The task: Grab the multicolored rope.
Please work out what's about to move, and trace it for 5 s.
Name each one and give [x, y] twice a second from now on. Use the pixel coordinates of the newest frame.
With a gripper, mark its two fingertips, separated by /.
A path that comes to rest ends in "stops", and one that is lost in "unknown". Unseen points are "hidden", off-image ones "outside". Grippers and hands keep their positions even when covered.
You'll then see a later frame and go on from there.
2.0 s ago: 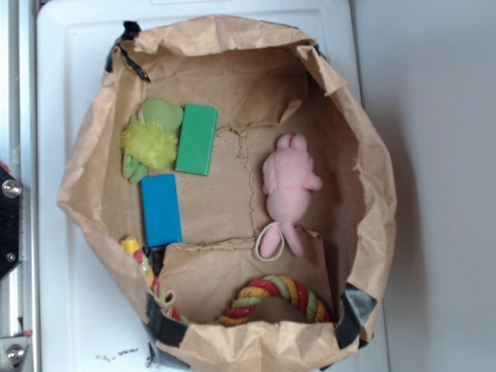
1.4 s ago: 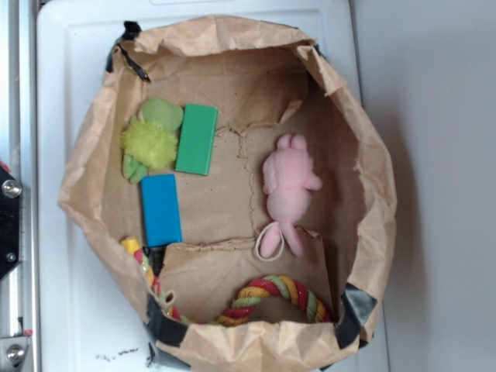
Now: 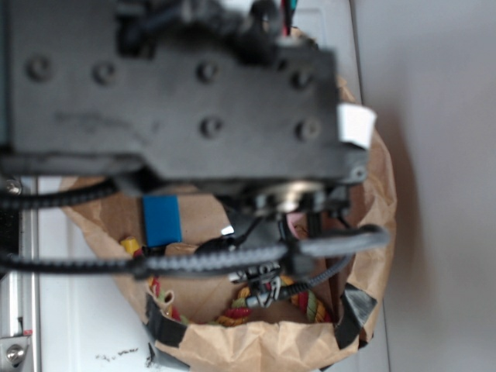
black robot gripper: [256, 271]/[248, 155] [254, 273]/[242, 161] [254, 273]/[240, 163] [251, 277]/[237, 166] [236, 289]/[220, 173] [225, 290]/[206, 171] [221, 291]/[201, 169] [230, 297]/[207, 177] [240, 304]/[214, 187] [254, 313]/[223, 198] [267, 322]/[233, 209]

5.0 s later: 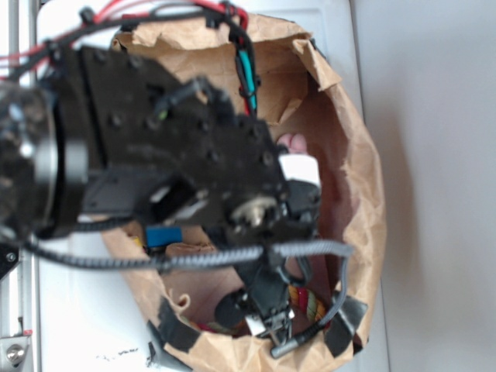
black robot gripper: [267, 322]/[233, 209] [265, 323]/[234, 214] [263, 318]/[234, 212] [258, 303]/[231, 199] [254, 288]/[229, 186] [260, 304]/[232, 201] [265, 320]/[236, 217] [268, 331]/[246, 238] [273, 330]/[253, 248] [273, 317]/[259, 264] [270, 303]/[263, 276]

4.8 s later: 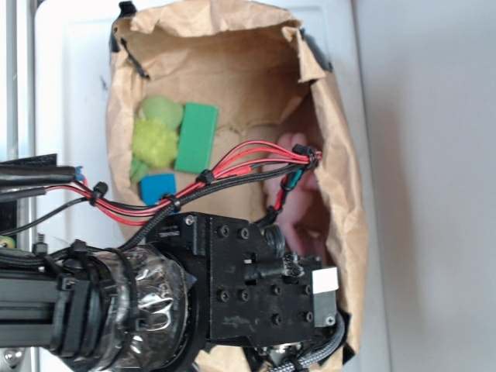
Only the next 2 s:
multicolored twisted rope: hidden hidden [242, 285] [240, 245] [239, 221]
black robot gripper: [270, 304]/[263, 275] [270, 301]/[263, 276] [277, 284]/[270, 260] [278, 235]/[270, 210] [278, 206]/[270, 180]

